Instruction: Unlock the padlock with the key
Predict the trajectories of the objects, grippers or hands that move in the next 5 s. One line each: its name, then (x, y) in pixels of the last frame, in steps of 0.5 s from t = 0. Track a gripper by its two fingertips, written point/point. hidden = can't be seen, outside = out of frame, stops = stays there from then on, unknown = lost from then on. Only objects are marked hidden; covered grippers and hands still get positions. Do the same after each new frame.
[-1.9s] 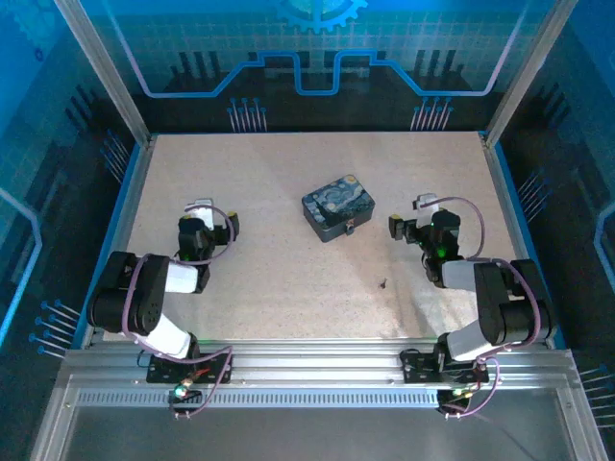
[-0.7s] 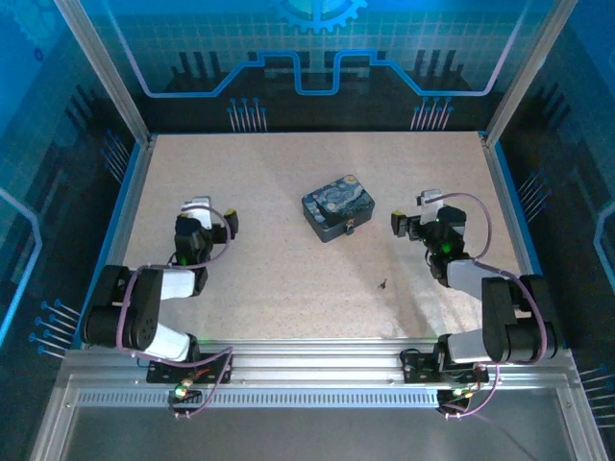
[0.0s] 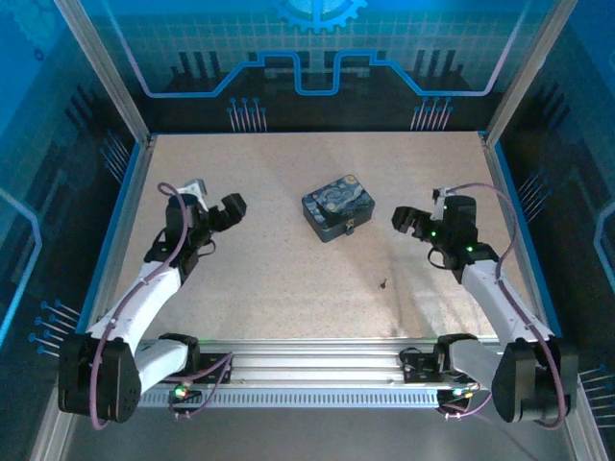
robot's left gripper: (212, 211)/(239, 199) (258, 245)/(283, 233) (280, 252)/(304, 242) (280, 255)/(304, 246) (275, 256)/(300, 247) (272, 258)/(297, 249) (267, 263)/(292, 253) (264, 265)/(289, 256) stops
robot's right gripper: (399, 213)/(428, 221) (379, 272)/(401, 277) (378, 284)/(395, 286) (382, 287)/(392, 287) (383, 285)/(388, 285) (384, 283)/(385, 283) (383, 277)/(384, 277) (393, 267)/(400, 267) stops

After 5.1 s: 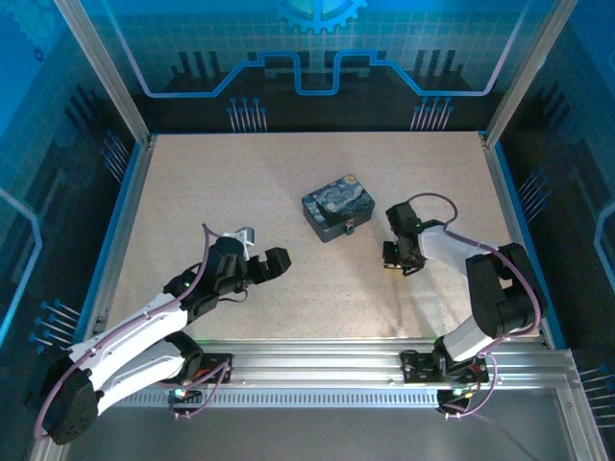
robot's left gripper: (263, 267)/(288, 257) (263, 267)/(288, 257) (263, 267)/(288, 258) (263, 268)/(288, 258) (262, 268)/(288, 259) (262, 269)/(288, 259) (269, 267)/(292, 258) (299, 269)/(312, 257) (332, 271)/(339, 263) (346, 267)/(350, 260) (349, 264)/(352, 260)
robot's right gripper: (393, 263)/(396, 263) (394, 251)/(404, 251) (398, 237)/(413, 238) (395, 239)/(411, 240) (396, 247)/(409, 247) (404, 249)/(409, 249) (395, 243)/(396, 243) (362, 249)/(362, 249) (354, 249)/(354, 249) stops

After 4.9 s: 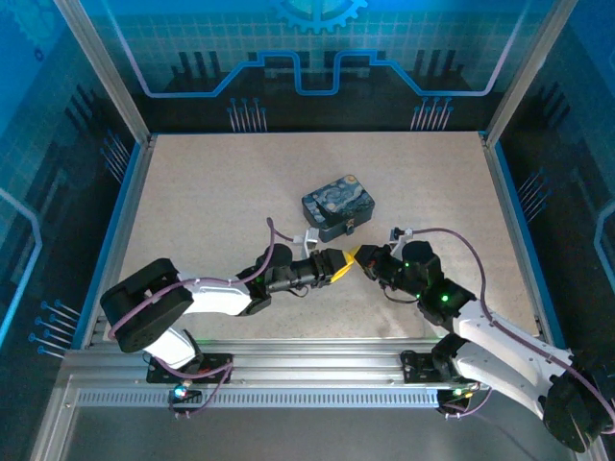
small metal key: (349, 256) (349, 258) (340, 258) (322, 268) (319, 280) (320, 281) (321, 279) (324, 269) (318, 267) (311, 267) (304, 270)
robot's left gripper: (349, 265)/(352, 260) (351, 262)/(352, 261) (340, 264)/(340, 264) (319, 273)/(319, 273) (315, 285)/(315, 285) (316, 287)/(316, 287) (315, 283)/(316, 287) (293, 261)/(305, 272) (296, 256)/(304, 251) (289, 266)/(294, 254) (290, 270)/(293, 260)
robot's right gripper: (352, 251)/(352, 252) (352, 253)/(352, 253) (360, 248)/(366, 256) (354, 270)/(369, 254) (337, 302)/(339, 273) (326, 288)/(327, 272) (325, 280)/(325, 280) (331, 265)/(332, 265) (323, 264)/(323, 263) (311, 269)/(312, 268) (307, 271)/(307, 270)

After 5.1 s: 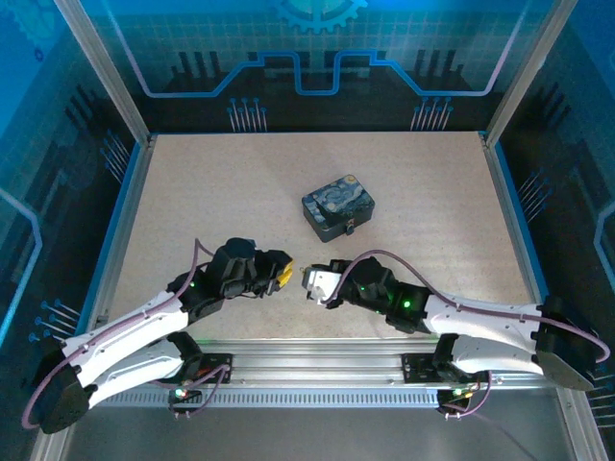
robot's left gripper: (291, 270)/(293, 262) (292, 268)/(293, 265) (291, 268)/(292, 264) (290, 270)/(292, 263) (289, 275)/(293, 261) (289, 274)/(293, 262) (290, 272)/(293, 264) (292, 269)/(292, 268) (299, 256)/(299, 256) (310, 251)/(310, 251) (314, 251)/(314, 252)
robot's right gripper: (306, 271)/(306, 271) (301, 272)/(301, 271) (300, 271)/(301, 270) (300, 271)/(300, 270) (304, 271)/(304, 270) (304, 274)/(304, 274) (300, 274)/(300, 273) (299, 276)/(300, 272) (319, 279)/(329, 257) (321, 276)/(328, 258) (318, 273)/(320, 257)

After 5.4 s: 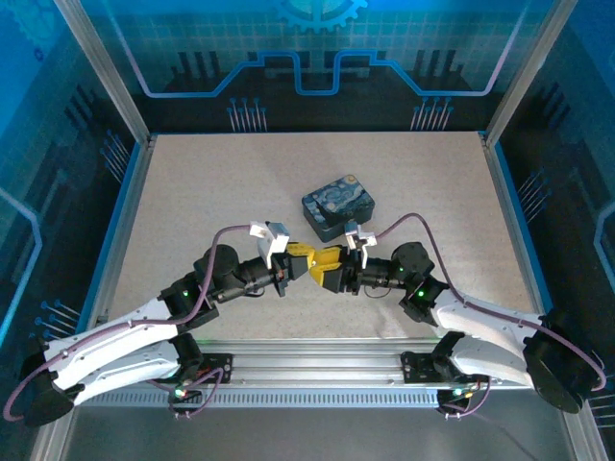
small metal key: (313, 263) (312, 263) (312, 263) hidden (354, 264) (377, 266) (386, 270) (387, 272) (387, 274) stops
blue painted tin box: (338, 207) (338, 207) (338, 207) (338, 207) (338, 207) (338, 207) (338, 207) (338, 208) (334, 215) (327, 228) (324, 233)
small metal padlock: hidden hidden hidden (350, 229) (350, 229) (350, 229) (350, 229) (349, 229) (344, 236) (336, 247) hidden
robot's left gripper: (314, 251)/(315, 251) (313, 249)/(314, 249) (313, 249)/(314, 249) (308, 243)/(320, 255) (285, 235)/(308, 231) (333, 216)/(357, 214) (356, 203)/(380, 205) (362, 199)/(386, 202) (360, 205)/(384, 209) (346, 235)/(370, 242) (333, 254)/(357, 262)
robot's right gripper: (311, 270)/(312, 259) (311, 270)/(311, 263) (313, 264)/(313, 262) (315, 266)/(315, 266) (347, 267)/(348, 267) (382, 269)/(383, 269) (389, 273)/(389, 273) (389, 275)/(389, 275) (388, 278)/(389, 278) (387, 279)/(388, 279) (383, 278)/(384, 278)

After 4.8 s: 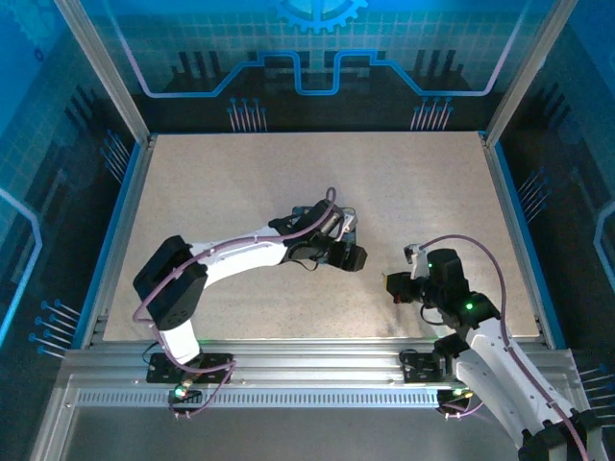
small metal key: (383, 277) (381, 275) (383, 279) (383, 278) (370, 273) (356, 267) (335, 246) (330, 238) stops
small metal padlock: hidden (323, 259) (322, 258) (312, 263) (309, 263) (308, 261) (308, 263) (308, 263) hidden hidden hidden
robot's left gripper: (337, 252)/(361, 261) (341, 242)/(365, 250) (345, 237)/(370, 247) (339, 246)/(364, 258) (328, 245)/(357, 259) (289, 259)/(315, 269) (288, 268)/(309, 270) (293, 267)/(311, 269) (298, 260)/(314, 262) (305, 258)/(319, 260) (309, 256)/(320, 257)
robot's right gripper: (386, 279)/(386, 279) (383, 278)/(383, 278) (386, 282)/(386, 282) (385, 282)/(386, 282) (376, 276)/(376, 276) (359, 270)/(359, 270) (338, 248)/(338, 248) (332, 242)/(332, 242) stops

